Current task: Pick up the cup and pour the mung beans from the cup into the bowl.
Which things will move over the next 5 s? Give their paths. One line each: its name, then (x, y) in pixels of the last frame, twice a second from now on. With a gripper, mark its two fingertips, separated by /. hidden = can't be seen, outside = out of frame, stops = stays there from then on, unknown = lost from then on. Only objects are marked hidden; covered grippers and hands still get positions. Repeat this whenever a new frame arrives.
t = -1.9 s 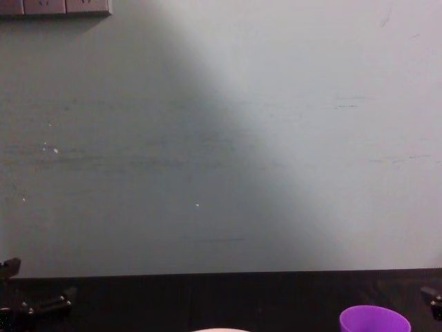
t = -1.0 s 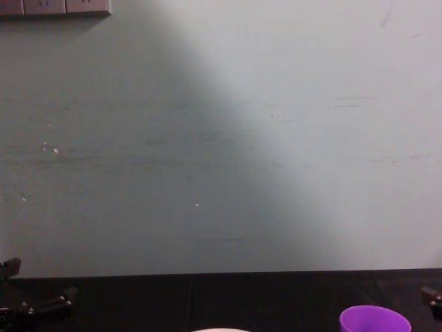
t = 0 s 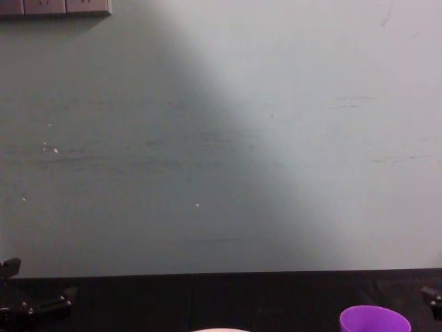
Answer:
purple plastic cup: (374, 326) (374, 326) (374, 326) (374, 326) (374, 326) (374, 326) (374, 326) (374, 326) (372, 311) (369, 293) (367, 274)
right gripper: (424, 293)/(441, 268) (424, 293)/(441, 268) (424, 293)/(441, 269) (425, 296)/(441, 272) outside outside outside (338, 331)/(394, 331) (335, 313)/(389, 308) (331, 289)/(383, 278) (327, 265)/(376, 248)

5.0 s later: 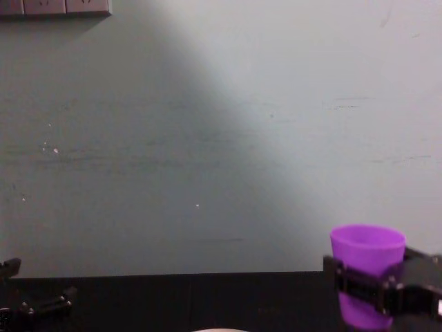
purple plastic cup: (367, 274) (366, 266) (365, 259) (365, 256) stops
right gripper: (327, 265)/(376, 248) (325, 258)/(376, 241) (324, 250)/(375, 234) (323, 248)/(374, 232) stops

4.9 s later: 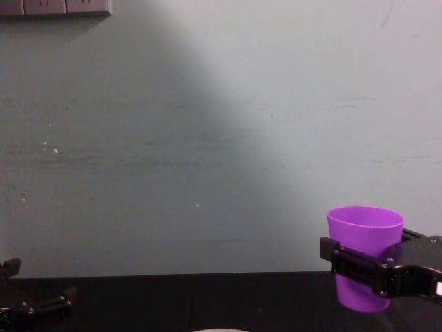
purple plastic cup: (365, 256) (355, 256) (312, 264) (279, 275) (262, 288) (251, 299) (250, 302) (248, 304) (245, 304) stops
right gripper: (323, 248)/(374, 232) (314, 250)/(365, 230) (280, 278)/(320, 237) (254, 302)/(282, 246) (240, 319)/(257, 256) (233, 330)/(242, 264) (232, 331)/(237, 266) (231, 331)/(231, 270) (231, 331)/(225, 272) (232, 331)/(221, 274) (233, 331)/(218, 276)

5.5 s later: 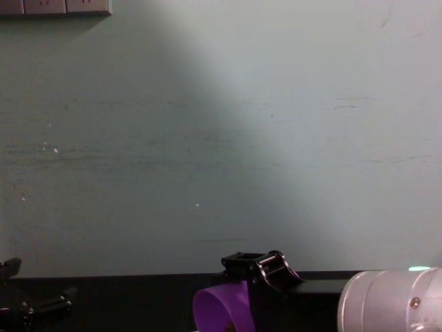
right gripper: (235, 331)/(214, 277) (235, 331)/(213, 279) (235, 331)/(211, 279) (235, 331)/(211, 278) (235, 331)/(212, 278) (235, 331)/(212, 278) (236, 331)/(210, 279) (237, 331)/(210, 279) (238, 331)/(209, 278) (241, 331)/(206, 278) (244, 331)/(204, 282)

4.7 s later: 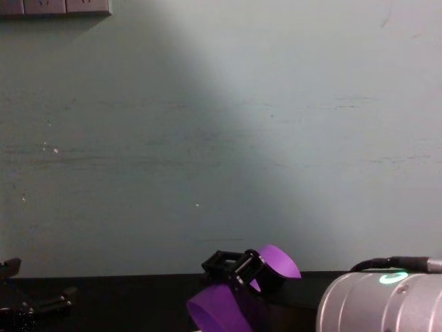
purple plastic cup: (241, 295) (243, 296) (234, 294) (236, 279) (283, 258) (331, 237) (348, 267) (353, 296) (349, 313) (349, 321) (347, 325)
right gripper: (242, 331)/(204, 279) (245, 331)/(204, 284) (242, 331)/(189, 288) (243, 319)/(198, 268) (270, 289)/(270, 236) (296, 259)/(342, 204) (310, 271)/(360, 237) (314, 294)/(366, 271) (311, 322)/(361, 302) (308, 331)/(361, 312) (299, 331)/(360, 310)

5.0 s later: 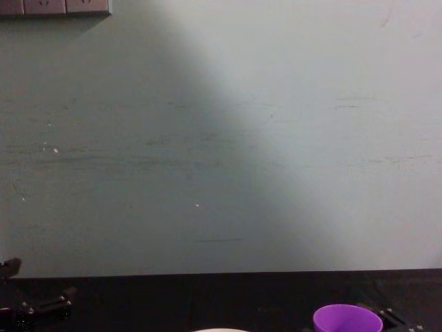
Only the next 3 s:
right gripper: (299, 331)/(360, 310) (317, 281)/(374, 261) (373, 265)/(429, 252) (394, 288)/(441, 274) (404, 319)/(441, 301) stops

